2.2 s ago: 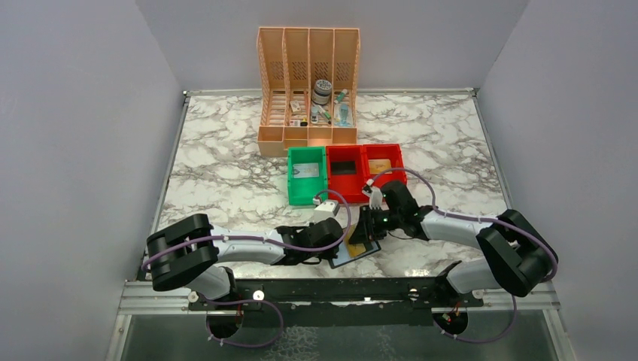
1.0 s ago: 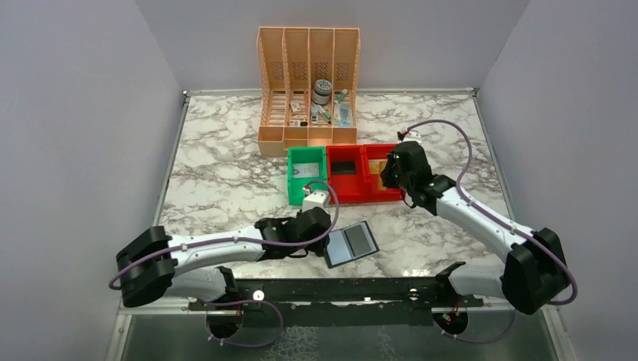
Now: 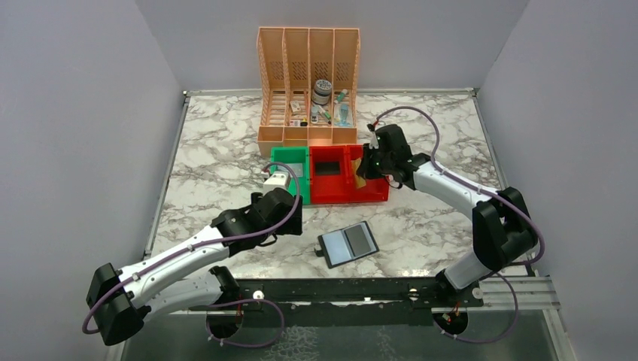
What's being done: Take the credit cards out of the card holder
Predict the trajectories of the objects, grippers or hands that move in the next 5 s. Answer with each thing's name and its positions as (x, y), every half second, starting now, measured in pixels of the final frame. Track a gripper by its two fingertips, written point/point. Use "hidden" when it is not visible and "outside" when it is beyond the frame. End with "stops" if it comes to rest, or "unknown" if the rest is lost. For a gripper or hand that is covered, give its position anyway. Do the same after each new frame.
robot's left gripper: (275, 218)/(301, 220) (272, 217)/(299, 218) (274, 214)/(301, 215) (274, 215)/(300, 216) (272, 214)/(298, 215) (271, 215)/(297, 214) (273, 216)/(299, 215) (303, 219)/(325, 219) (318, 229)/(334, 227) (334, 240)/(351, 240) (343, 242)/(356, 241)
robot's right gripper: (358, 172)/(358, 172) (365, 167)/(365, 167) (364, 161)/(364, 161) (362, 161)/(362, 161) (358, 162)/(358, 162) (356, 171)/(358, 161) (357, 165)/(360, 154) (356, 177)/(377, 168) (355, 217)/(363, 216) (362, 229)/(365, 228) (363, 238)/(364, 238)

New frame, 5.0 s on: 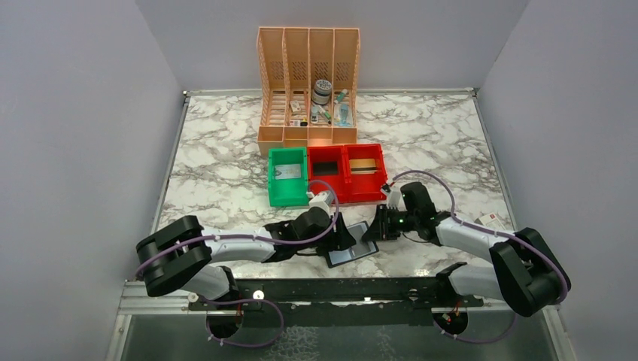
robot's left gripper: (343, 242)/(356, 241) (344, 243)/(352, 242) (349, 246)/(356, 245) (349, 246)/(355, 245) (343, 245)/(348, 244) (345, 244)/(349, 244) (345, 244)/(349, 244) (346, 244)/(347, 244) (344, 244)/(344, 244) stops

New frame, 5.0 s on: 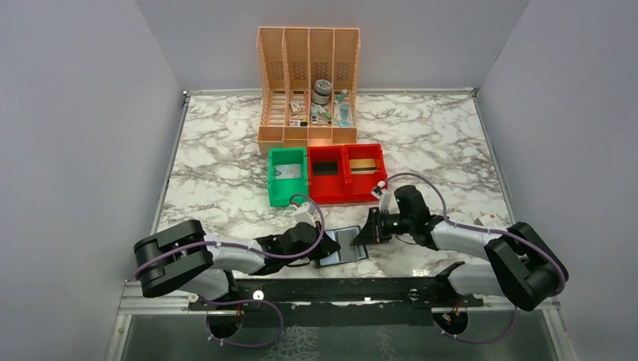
black card: (348, 244) (346, 245) (342, 244) (339, 244) (338, 245) (337, 245) (334, 246) (329, 247) stops
robot's left gripper: (340, 246)/(340, 246) (338, 247)/(338, 247) (334, 246)/(334, 246) (331, 246)/(331, 246) (331, 246)/(331, 246) (330, 247)/(330, 247) (327, 248)/(327, 248) (321, 248)/(321, 248) (319, 248)/(319, 248) (316, 249)/(322, 247) (320, 250)/(327, 248)
robot's right gripper: (354, 242)/(355, 241) (354, 242)/(355, 242) (354, 240)/(355, 240) (351, 240)/(354, 239) (344, 250)/(347, 250) (343, 249)/(346, 249) (342, 248)/(344, 248) (341, 247)/(343, 247) (338, 238)/(340, 238) (334, 241)/(337, 240) (333, 241)/(336, 240)

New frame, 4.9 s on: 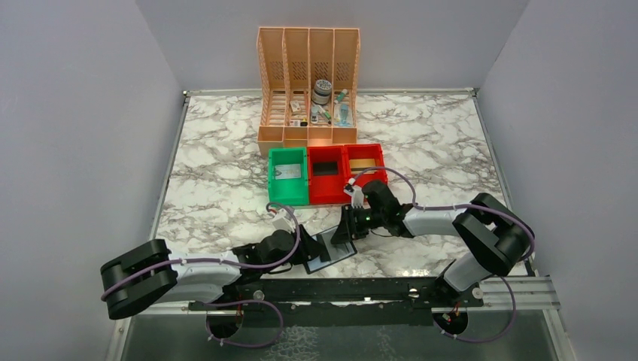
black card: (327, 246) (326, 246) (322, 246) (318, 243) (315, 239) (323, 228) (330, 231) (331, 229) (332, 228) (334, 206) (336, 165)
robot's left gripper: (319, 250)/(326, 248) (325, 248)/(329, 247) (323, 247)/(323, 247) (317, 247)/(317, 247) (313, 241)/(313, 241) (323, 229)/(323, 229) (328, 232)/(328, 232) (329, 230)/(329, 230) (331, 227)/(331, 227) (313, 224)/(328, 223) (281, 235)/(303, 228)
robot's right gripper: (333, 241)/(336, 240) (333, 242)/(335, 241) (331, 240)/(334, 240) (335, 237)/(339, 236) (336, 225)/(348, 223) (342, 227)/(348, 222) (337, 233)/(339, 230) (335, 230)/(335, 229) (335, 228)/(335, 228) (336, 201)/(336, 201) (336, 166)/(336, 166)

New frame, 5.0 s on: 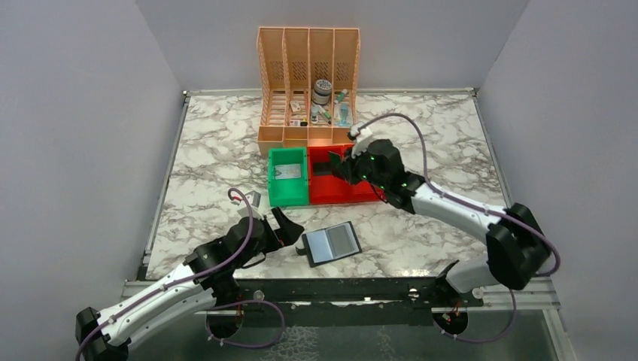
robot's left gripper: (281, 235)/(303, 228) (279, 237)/(303, 231) (279, 235)/(302, 229) (279, 236)/(302, 230) (281, 239)/(305, 234) (292, 235)/(313, 231) (300, 238)/(320, 235) (317, 248)/(333, 250) (311, 252)/(322, 253) (310, 255)/(314, 255) (312, 254)/(315, 254)
robot's right gripper: (337, 167)/(337, 167) (330, 164)/(330, 164) (329, 166)/(329, 166) (323, 169)/(323, 167) (327, 174)/(328, 169) (326, 159)/(337, 150) (342, 211)/(348, 208) (343, 232)/(347, 231) (345, 236)/(349, 235) stops

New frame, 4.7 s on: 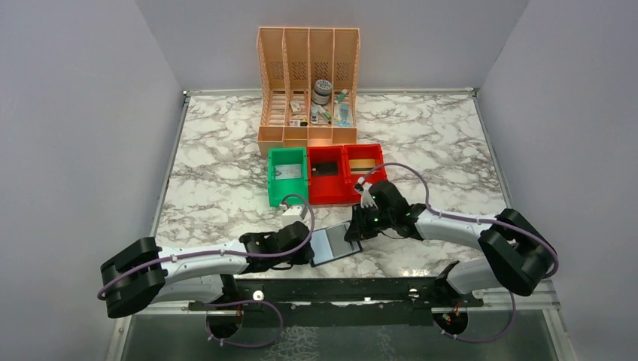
robot's left gripper: (311, 254)/(314, 254) (312, 254)/(315, 254) (312, 254)/(314, 254) (311, 253)/(314, 254) (306, 250)/(313, 250) (311, 244)/(323, 244) (314, 247)/(325, 247) (312, 251)/(320, 251) stops
robot's right gripper: (345, 238)/(347, 238) (345, 238)/(347, 238) (339, 241)/(343, 240) (332, 251)/(335, 250) (330, 248)/(333, 247) (334, 245)/(338, 244) (332, 243)/(334, 243) (330, 244)/(332, 244) (330, 243)/(332, 243) stops

